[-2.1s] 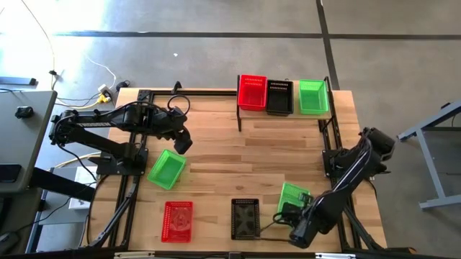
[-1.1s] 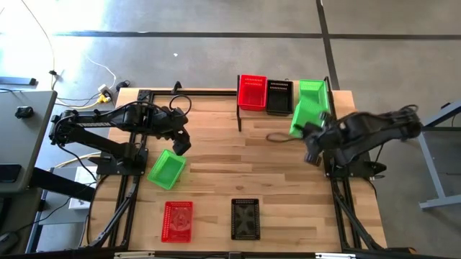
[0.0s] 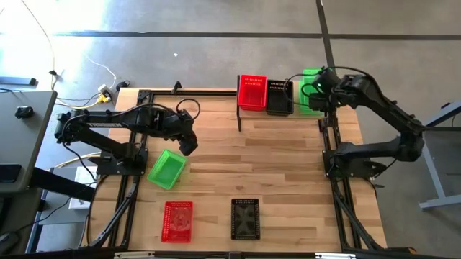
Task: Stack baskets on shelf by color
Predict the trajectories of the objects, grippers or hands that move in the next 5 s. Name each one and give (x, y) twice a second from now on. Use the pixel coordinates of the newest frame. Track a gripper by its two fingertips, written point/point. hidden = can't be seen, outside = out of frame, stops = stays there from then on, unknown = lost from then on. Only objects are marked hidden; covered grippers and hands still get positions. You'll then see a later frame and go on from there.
robot's left gripper: (187, 129)/(192, 137) (187, 130)/(193, 138) (187, 131)/(193, 138) (187, 131)/(193, 138) (187, 149)/(191, 157) (177, 157)/(181, 165) (175, 175)/(176, 186) (180, 188)/(178, 199) (182, 197)/(180, 207) (181, 200)/(180, 208) (181, 204)/(181, 204)
robot's right gripper: (320, 105)/(320, 105) (316, 107)/(316, 107) (317, 107)/(317, 105) (319, 109)/(320, 104) (319, 112)/(322, 107) (307, 126)/(310, 122) (285, 138)/(287, 134) (277, 157)/(278, 153) (276, 162)/(277, 157) stops

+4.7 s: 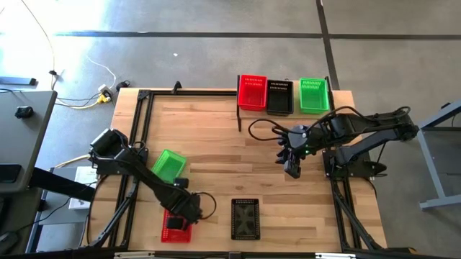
red plastic basket: (177, 222) (183, 223) (191, 221) (208, 206) (224, 184) (230, 170) (230, 171) (231, 173) (235, 172) (239, 170) (243, 167)
robot's left gripper: (181, 202)/(180, 207) (183, 205)/(184, 205) (185, 202)/(185, 202) (203, 190)/(203, 190) (214, 168)/(214, 168) (216, 159)/(216, 159) (217, 161)/(217, 161) (218, 162)/(218, 162) (221, 159)/(222, 160) (219, 155)/(223, 161) (213, 146)/(216, 153)
robot's right gripper: (276, 162)/(277, 157) (276, 166)/(277, 161) (275, 178)/(274, 172) (275, 184)/(273, 178) (267, 187)/(264, 180) (253, 193)/(249, 185) (247, 187)/(244, 180) (248, 187)/(245, 182) (247, 185)/(247, 185) stops

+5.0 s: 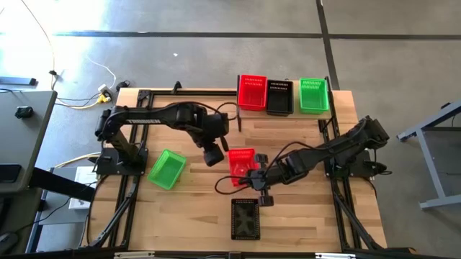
red plastic basket: (243, 167) (238, 142) (244, 105) (249, 93) (253, 87) (253, 88) (253, 90) stops
robot's left gripper: (213, 146)/(216, 153) (201, 127)/(204, 134) (197, 115)/(199, 122) (196, 113)/(199, 120) (196, 113)/(199, 120) (196, 113)/(199, 120) (189, 115)/(191, 122) (175, 121)/(179, 128) (164, 137)/(169, 142) (159, 151)/(165, 155) (158, 155)/(164, 159)
robot's right gripper: (249, 184)/(249, 184) (242, 161)/(242, 161) (247, 126)/(247, 126) (257, 106)/(257, 106) (256, 103)/(256, 103) (256, 104)/(256, 104) (256, 103)/(257, 97) (259, 99)/(262, 94) (255, 108)/(257, 102) (258, 112)/(259, 106) (259, 112)/(260, 106)

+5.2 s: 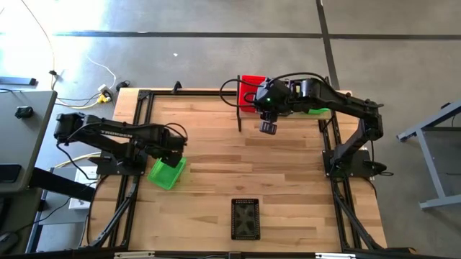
green plastic basket: (166, 170) (167, 170) (176, 175) (202, 155) (215, 136) (214, 131) (214, 130) (216, 129) (219, 129) (228, 138) (237, 144)
robot's left gripper: (158, 155)/(164, 159) (157, 159)/(163, 162) (169, 167)/(169, 167) (192, 151)/(192, 151) (206, 132)/(206, 132) (205, 126)/(205, 126) (205, 126)/(205, 126) (208, 127)/(208, 127) (207, 128)/(209, 128) (205, 125)/(211, 128) (204, 120)/(209, 123)
robot's right gripper: (259, 112)/(260, 106) (259, 113)/(261, 107) (257, 119)/(258, 113) (249, 133)/(249, 126) (239, 139)/(238, 132) (223, 150)/(221, 144) (218, 153)/(216, 147) (220, 146)/(219, 142) (221, 147)/(221, 147) (227, 155)/(227, 155) (237, 165)/(237, 165)

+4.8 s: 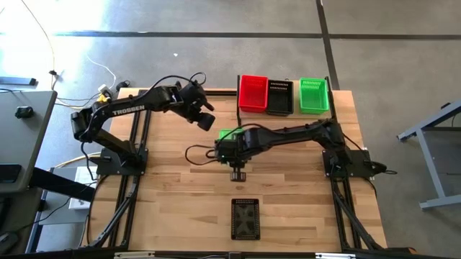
green plastic basket: (232, 145) (243, 142) (272, 112) (301, 87) (318, 83) (316, 87) (315, 89) (314, 90) (313, 91) stops
robot's right gripper: (232, 162)/(232, 162) (245, 161)/(245, 161) (265, 138)/(265, 138) (295, 104)/(295, 104) (308, 104)/(308, 104) (313, 105)/(313, 105) (313, 104)/(313, 104) (314, 105)/(314, 105) (314, 106)/(314, 106) (315, 107)/(315, 103) (319, 107)/(320, 101)

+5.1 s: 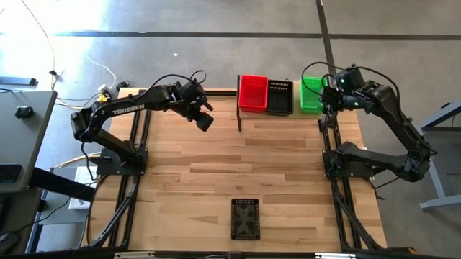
black plastic basket: (245, 219) (245, 219) (245, 219) (245, 219) (245, 219) (245, 219) (245, 219) (245, 219) (245, 219) (248, 207) (260, 167)
robot's left gripper: (204, 119)/(208, 123) (204, 119)/(208, 123) (204, 119)/(208, 123) (197, 127)/(201, 132) (196, 144)/(199, 149) (196, 145)/(199, 150) (196, 145)/(199, 150) (196, 145)/(199, 150) (196, 148)/(199, 153) (194, 146)/(196, 152) (196, 143)/(199, 149)
robot's right gripper: (317, 108)/(319, 102) (300, 125)/(302, 121) (277, 143)/(279, 139) (254, 173)/(255, 169) (244, 200)/(244, 194) (251, 229)/(249, 222) (251, 241)/(249, 234) (249, 245)/(247, 238) (251, 241)/(251, 241) (257, 228)/(257, 227) (259, 191)/(259, 191)

